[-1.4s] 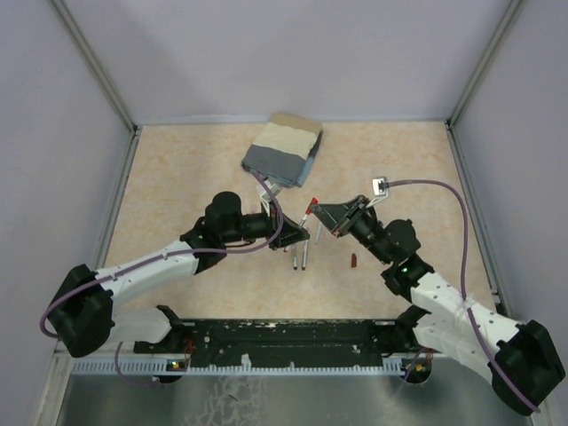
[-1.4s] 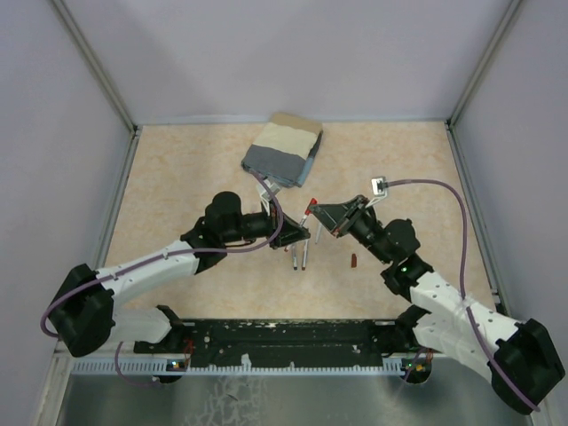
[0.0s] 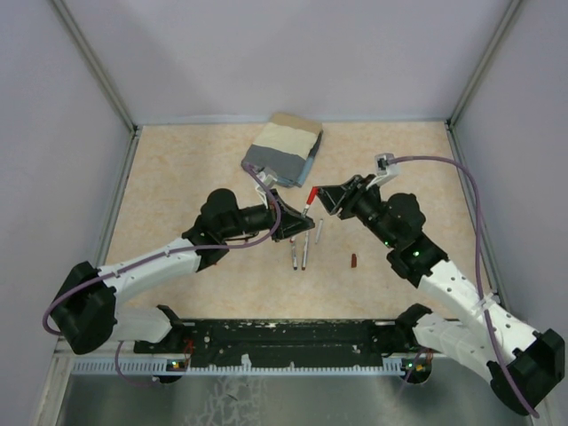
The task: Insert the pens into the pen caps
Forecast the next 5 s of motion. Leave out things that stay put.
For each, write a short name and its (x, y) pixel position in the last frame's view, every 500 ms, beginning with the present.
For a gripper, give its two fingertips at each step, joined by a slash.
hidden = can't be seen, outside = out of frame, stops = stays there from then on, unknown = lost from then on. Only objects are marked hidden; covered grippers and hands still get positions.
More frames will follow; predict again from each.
white pen with red cap: (303, 215) (303, 215) (303, 216) (304, 216) (304, 219) (302, 226) (297, 214) (290, 193) (281, 194) (272, 202) (265, 210)
robot's left gripper: (314, 223)/(315, 224) (315, 222)/(315, 223) (315, 224)/(316, 225) (316, 224)/(316, 225) (317, 223)/(317, 224) (311, 231)/(311, 232) (314, 206)/(314, 208) (303, 192)/(304, 193) (285, 204)/(287, 204) (271, 208)/(272, 208) (268, 218)/(270, 218)
robot's right gripper: (315, 187)/(323, 186) (325, 182)/(333, 181) (311, 183)/(318, 181) (307, 188)/(309, 187) (304, 192)/(306, 191) (302, 201)/(303, 201) (306, 178)/(312, 176) (325, 176)/(339, 171) (335, 188)/(356, 190) (362, 112)/(391, 122) (361, 93)/(392, 103)

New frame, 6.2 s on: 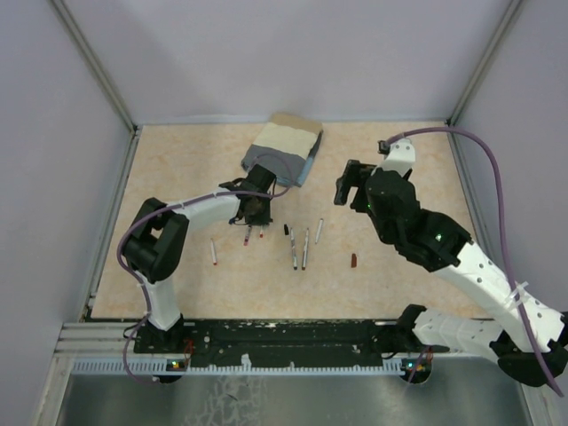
uncapped white pen with dark end: (294, 248) (294, 248) (294, 248) (294, 248) (294, 248) (294, 248) (294, 248) (294, 249) (295, 247) (296, 232) (292, 211)
robot's left gripper: (265, 224)/(266, 224) (263, 223)/(268, 223) (264, 209)/(274, 209) (258, 197)/(271, 199) (252, 201)/(264, 203) (241, 198)/(253, 200) (239, 198)/(251, 199) (239, 198)/(251, 199) (238, 197)/(251, 198) (247, 197)/(261, 201) (278, 207)/(290, 214)
robot's right gripper: (340, 179)/(372, 183) (338, 200)/(368, 202) (331, 217)/(361, 219) (324, 234)/(350, 236) (319, 240)/(337, 240) (294, 237)/(308, 236) (287, 242)/(296, 241) (289, 245)/(294, 244) (292, 244)/(292, 244) (299, 218)/(299, 218) (294, 206)/(294, 206)

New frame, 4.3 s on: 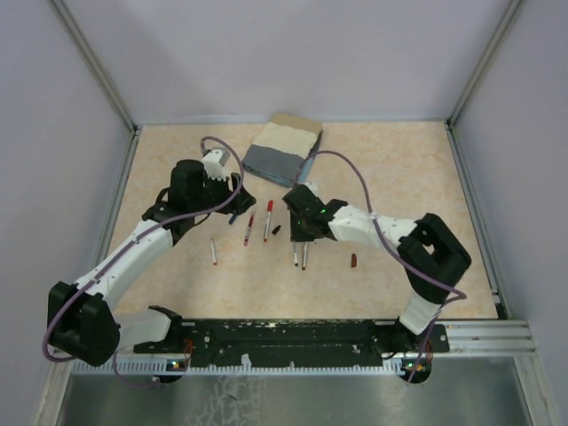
uncapped white pen with dark end: (295, 245) (297, 218) (288, 209) (286, 208) (274, 202) (243, 190) (197, 193) (191, 199) stops
robot's left gripper: (239, 197)/(255, 200) (261, 199)/(274, 204) (285, 214)/(295, 219) (293, 214)/(294, 215) (291, 208)/(292, 209) (249, 190)/(250, 190) (204, 195)/(205, 195) (200, 203)/(200, 203) stops
robot's right gripper: (294, 238)/(295, 238) (299, 213)/(299, 213) (289, 201)/(290, 201) (287, 202)/(287, 202) (293, 203)/(299, 204) (287, 195)/(296, 196) (245, 203)/(254, 203) (224, 206)/(235, 205) (229, 216)/(240, 214) (232, 217)/(237, 216) (232, 225)/(235, 224)

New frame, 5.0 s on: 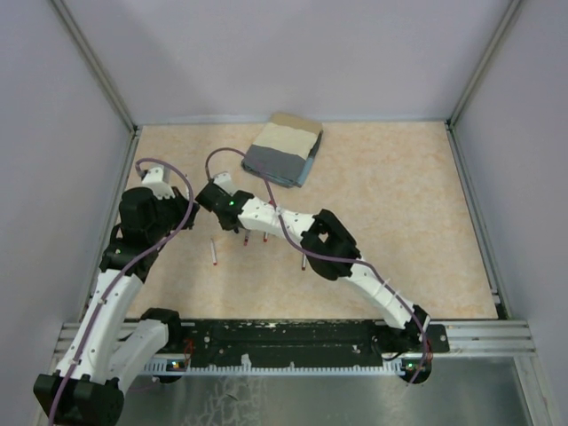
uncapped white pen with dark end: (188, 201) (187, 204) (185, 204) (188, 204) (203, 208) (216, 210) (221, 209) (227, 208) (233, 207) (238, 206) (258, 211)
blue pen cap: (235, 228) (236, 235) (236, 238) (235, 240) hidden hidden hidden hidden hidden (330, 267) (325, 253)
robot's left gripper: (197, 205)/(198, 205) (196, 208)/(196, 208) (192, 207)/(192, 207) (188, 206)/(189, 206) (196, 206)/(197, 206) (240, 218)/(241, 218) (243, 214)/(244, 214) (243, 213)/(244, 213) (243, 212)/(243, 213) (244, 211)/(245, 212) (262, 219)/(263, 219)
robot's right gripper: (232, 225)/(235, 224) (231, 233)/(235, 231) (232, 238)/(235, 237) (235, 241)/(237, 240) (270, 231)/(272, 230) (321, 248)/(323, 247) (330, 261)/(332, 261) (328, 264)/(334, 263) (328, 265)/(333, 264) (330, 265)/(331, 265) (332, 252)/(334, 252)

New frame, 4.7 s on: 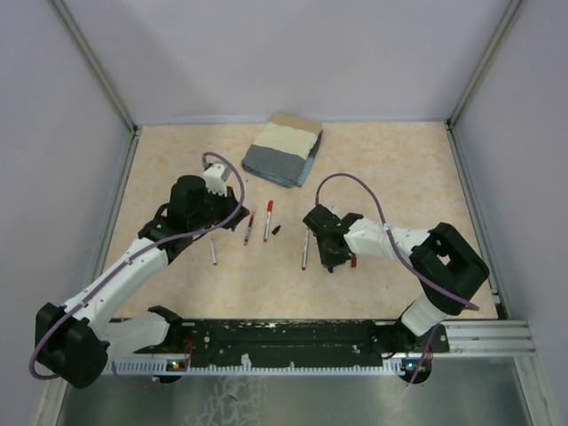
uncapped white pen with dark end: (240, 206) (267, 213) (294, 221) (303, 225) stops
blue pen cap: (330, 267) (323, 246) (316, 224) (309, 220) (306, 221) (305, 221) (305, 223) (304, 224) (303, 226) (312, 243) (340, 271)
robot's left gripper: (247, 211)/(248, 211) (270, 222)/(271, 222) (301, 230)/(302, 230) (310, 234)/(311, 234) (311, 234)/(312, 234) (311, 234)/(311, 234) (311, 236)/(312, 236) stops
robot's right gripper: (330, 265)/(332, 265) (329, 244)/(331, 244) (316, 224)/(318, 223) (306, 220)/(307, 219) (304, 221)/(305, 220) (303, 221)/(305, 220) (302, 223)/(304, 222) stops

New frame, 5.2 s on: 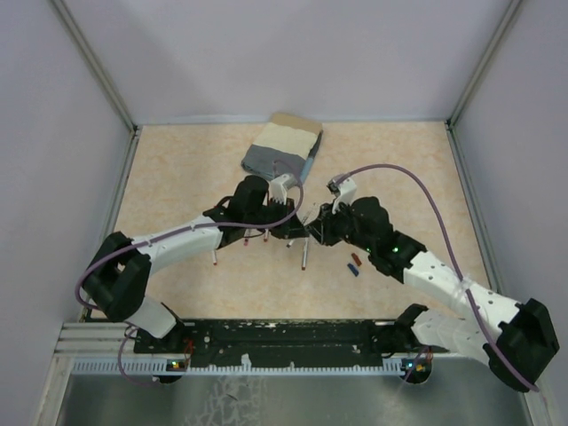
uncapped white pen with dark end: (302, 225) (289, 215) (284, 214) stops
blue pen cap: (353, 269) (355, 268) (355, 268) (355, 268) (353, 270) (353, 272) (356, 276) (358, 279) (355, 277) (343, 270) (332, 264)
robot's left gripper: (307, 232)/(308, 233) (294, 223)/(294, 223) (289, 222)/(289, 222) stops
robot's right gripper: (306, 226)/(310, 224) (338, 243)/(345, 243) (345, 261)/(355, 263) (342, 257)/(352, 258) (342, 260)/(352, 261) (334, 267)/(344, 266) (339, 278)/(349, 278) (349, 267)/(360, 269) (355, 275)/(364, 277) (354, 273)/(357, 274) (328, 261)/(334, 260)

